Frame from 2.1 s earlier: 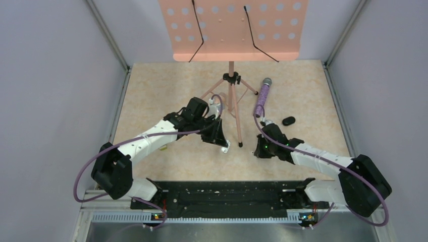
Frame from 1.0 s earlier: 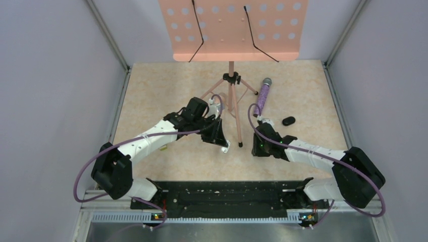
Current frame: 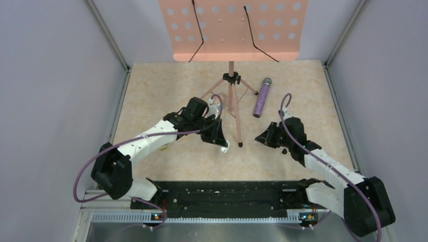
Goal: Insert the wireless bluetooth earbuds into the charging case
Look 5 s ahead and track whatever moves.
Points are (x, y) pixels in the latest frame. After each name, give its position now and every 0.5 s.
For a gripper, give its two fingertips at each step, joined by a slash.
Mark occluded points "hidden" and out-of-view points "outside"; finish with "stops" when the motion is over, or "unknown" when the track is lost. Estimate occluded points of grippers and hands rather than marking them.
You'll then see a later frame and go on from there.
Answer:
white earbud: hidden (253, 147) (253, 147) hidden hidden hidden hidden hidden hidden (262, 144) hidden
robot's right gripper: (256, 138)/(257, 139) (260, 143)/(265, 147) (260, 144)/(263, 145) (251, 147)/(257, 148) (260, 145)/(266, 146) (262, 142)/(267, 143) (260, 147)/(266, 147) (261, 145)/(266, 144) (260, 146)/(266, 145) (263, 150)/(270, 151) (262, 150)/(268, 151)

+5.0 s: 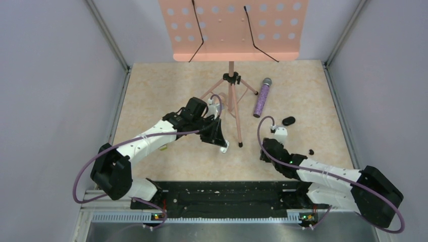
robot's right gripper: (262, 150)/(268, 151) (262, 146)/(266, 147) (260, 145)/(265, 145) (262, 145)/(265, 145) (265, 144)/(267, 144) (263, 141)/(269, 143) (255, 137)/(261, 139) (257, 146)/(263, 147) (256, 148)/(261, 149) (260, 147)/(264, 148) (260, 148)/(265, 148)

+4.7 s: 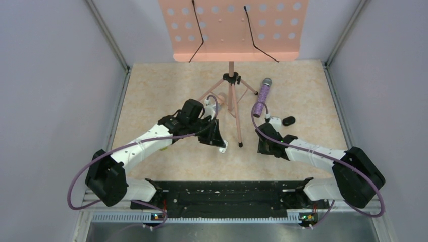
robot's right gripper: (260, 148)/(265, 148) (262, 148)/(263, 148) (253, 145)/(254, 145) (245, 155)/(246, 154) (237, 156)/(238, 155) (232, 155)/(233, 155) (231, 154)/(232, 154) (231, 157)/(232, 156) stops

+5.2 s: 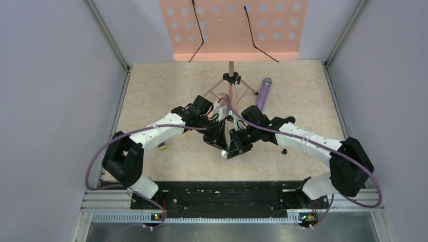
white earbud: hidden hidden (257, 146) (258, 140) (261, 137) (265, 133) stops
robot's right gripper: (228, 157)/(230, 157) (248, 158)/(250, 158) (255, 145)/(256, 146) (258, 138)/(258, 139) (260, 129)/(266, 140) (267, 136)/(272, 141) (271, 131)/(278, 135) (265, 129)/(271, 133) (263, 130)/(269, 133) (262, 127)/(267, 131) (263, 128)/(267, 130)

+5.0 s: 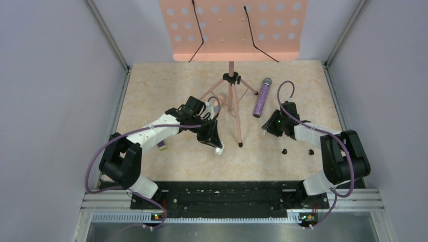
white charging case: (219, 150) (219, 150) (222, 148) (228, 143) (236, 139) (244, 133) (252, 130) (254, 125) stops
white earbud: (265, 132) (265, 132) (266, 129) (269, 124) (268, 126) (267, 120) (262, 120) (259, 121) stops
robot's left gripper: (219, 147)/(221, 147) (219, 147)/(221, 147) (219, 147)/(222, 147) (228, 139)/(230, 138) (236, 136)/(238, 134) (243, 129)/(244, 127) (250, 128)/(250, 125) (252, 123)/(253, 120) stops
robot's right gripper: (263, 127)/(267, 130) (264, 129)/(266, 130) (265, 130)/(267, 130) (270, 119)/(272, 120) (267, 120)/(268, 121) (268, 115)/(269, 116) (262, 116)/(264, 116) stops

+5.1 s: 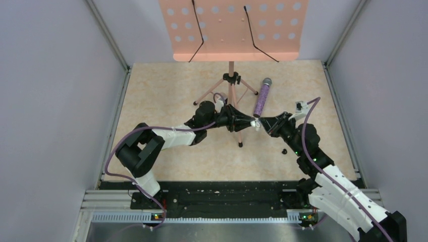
white charging case: (255, 124) (255, 129) (255, 131) (254, 134) (254, 135) (253, 135) (253, 134) (253, 133) (254, 131) stops
robot's left gripper: (254, 122)/(254, 119) (254, 126)/(255, 124) (253, 129)/(254, 126) (254, 131)/(255, 129) (253, 132)/(254, 130) (253, 132)/(254, 130) (253, 131)/(254, 129) (253, 130)/(254, 128) (254, 129)/(255, 126) stops
robot's right gripper: (260, 117)/(261, 118) (260, 119)/(264, 119) (259, 126)/(264, 125) (258, 130)/(262, 128) (257, 131)/(260, 130) (257, 131)/(260, 130) (255, 131)/(257, 130) (257, 130)/(257, 130) stops

